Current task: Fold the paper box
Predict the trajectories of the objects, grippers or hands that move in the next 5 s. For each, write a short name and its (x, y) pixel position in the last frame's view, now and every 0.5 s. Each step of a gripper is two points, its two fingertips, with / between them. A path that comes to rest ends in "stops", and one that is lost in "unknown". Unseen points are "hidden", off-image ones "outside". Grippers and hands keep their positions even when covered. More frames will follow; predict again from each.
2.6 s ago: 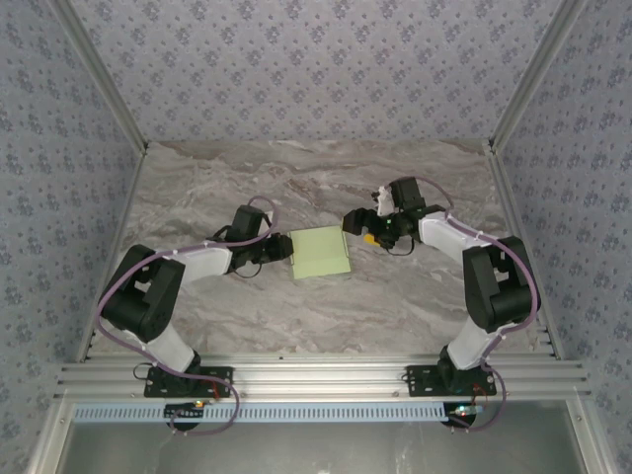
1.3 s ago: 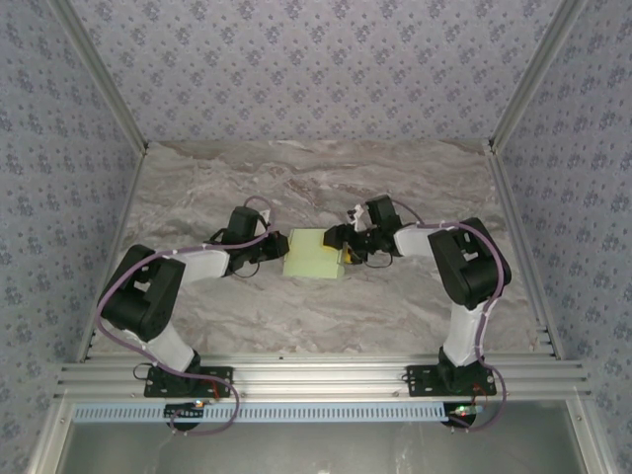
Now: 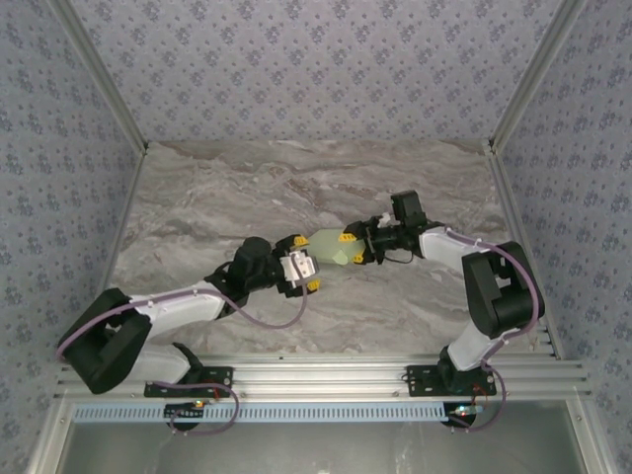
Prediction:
light green paper box: (331, 248) (331, 257) (330, 256) (327, 258) (319, 266) (315, 273) stops
robot's left gripper: (308, 245)/(318, 278) (319, 251)/(325, 276) (319, 250)/(324, 265) (315, 253)/(317, 269) (316, 261)/(318, 278) (318, 267)/(320, 284) (317, 259)/(320, 289) (303, 232)/(315, 263) (246, 237)/(277, 237) (269, 257)/(297, 251) (279, 258)/(304, 250)
robot's right gripper: (338, 240)/(343, 253) (330, 249)/(336, 262) (328, 245)/(335, 262) (350, 240)/(360, 265) (367, 240)/(377, 265) (367, 242)/(378, 266) (354, 243)/(367, 268) (352, 244)/(366, 268) (348, 242)/(361, 262) (336, 246)/(349, 266) (329, 247)/(342, 267)

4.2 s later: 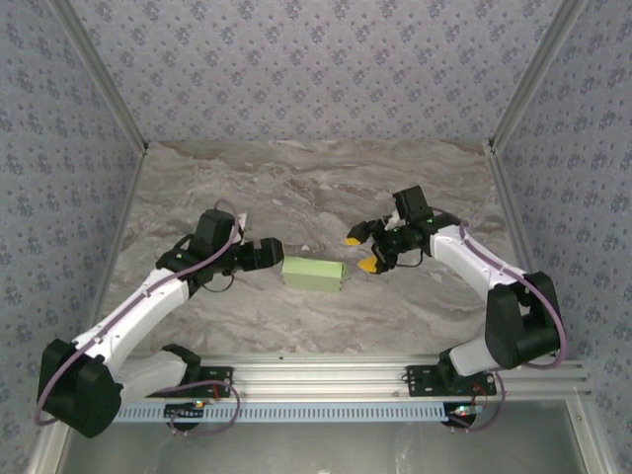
light green paper box: (313, 274) (312, 274) (311, 274) (310, 274) (310, 274) (309, 274) (309, 274) (308, 274) (309, 270) (310, 265) (312, 260)
robot's left gripper: (252, 257)/(280, 251) (272, 255)/(299, 247) (281, 257)/(305, 248) (281, 256)/(305, 245) (280, 256)/(306, 245) (281, 256)/(307, 245) (281, 257)/(308, 244) (281, 256)/(308, 243) (281, 256)/(308, 242) (282, 258)/(310, 246) (279, 254)/(307, 245)
robot's right gripper: (346, 244)/(358, 263) (333, 247)/(347, 267) (329, 247)/(342, 267) (331, 250)/(340, 265) (330, 249)/(340, 264) (328, 244)/(340, 264) (327, 239)/(340, 261) (325, 238)/(339, 264) (325, 233)/(339, 261) (329, 228)/(343, 251) (332, 234)/(347, 256)

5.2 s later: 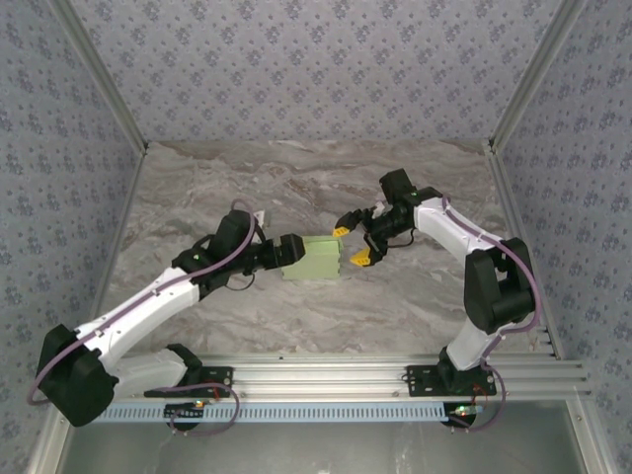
robot's left gripper: (272, 255)/(301, 247) (260, 264)/(293, 259) (263, 261)/(295, 258) (265, 260)/(294, 261) (265, 256)/(296, 257) (276, 255)/(297, 256) stops
robot's right gripper: (334, 237)/(350, 259) (341, 236)/(361, 251) (337, 237)/(358, 249) (328, 241)/(349, 252) (325, 240)/(342, 249) (323, 241)/(337, 249) stops

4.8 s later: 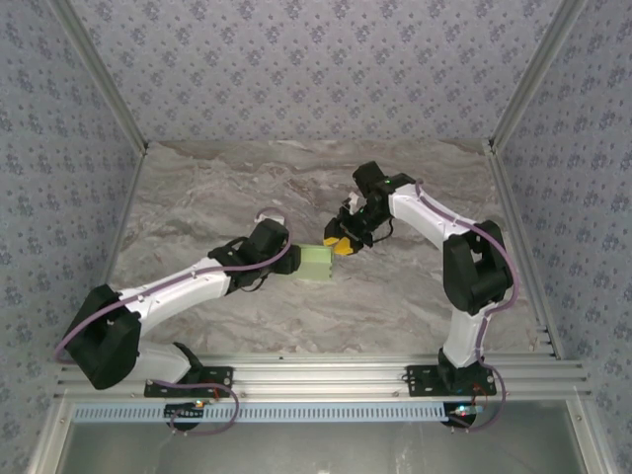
light green paper box: (304, 262) (307, 260) (308, 258) (308, 256) (306, 255) (304, 255) (303, 254) (302, 254) (298, 278) (299, 268) (300, 248)
robot's left gripper: (272, 253)/(294, 254) (274, 252)/(296, 253) (276, 250)/(298, 252) (275, 251)/(297, 252) (273, 251)/(295, 251) (270, 252)/(292, 249) (270, 253)/(293, 249) (269, 253)/(292, 248) (250, 260)/(283, 251) (237, 260)/(267, 249) (236, 260)/(266, 251)
robot's right gripper: (324, 245)/(333, 251) (324, 246)/(337, 250) (333, 251)/(341, 251) (333, 245)/(337, 245) (334, 244)/(335, 244) (331, 247)/(331, 247) (330, 246)/(331, 246) (330, 245)/(331, 245) (330, 261)/(330, 261) (329, 250)/(329, 250) (332, 235)/(333, 235)

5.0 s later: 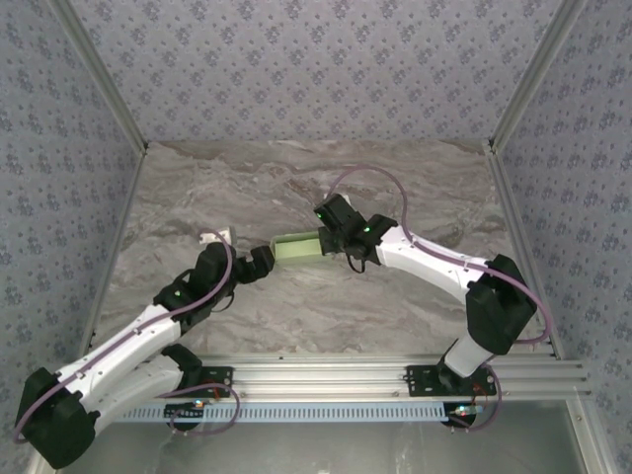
robot's left gripper: (236, 260)/(266, 251) (239, 264)/(268, 256) (253, 237)/(285, 236) (263, 240)/(294, 244) (272, 233)/(288, 237) (277, 237)/(288, 240) (271, 236)/(288, 240) (273, 237)/(284, 239) (277, 236)/(282, 237) (278, 238)/(287, 240) (272, 236)/(286, 239)

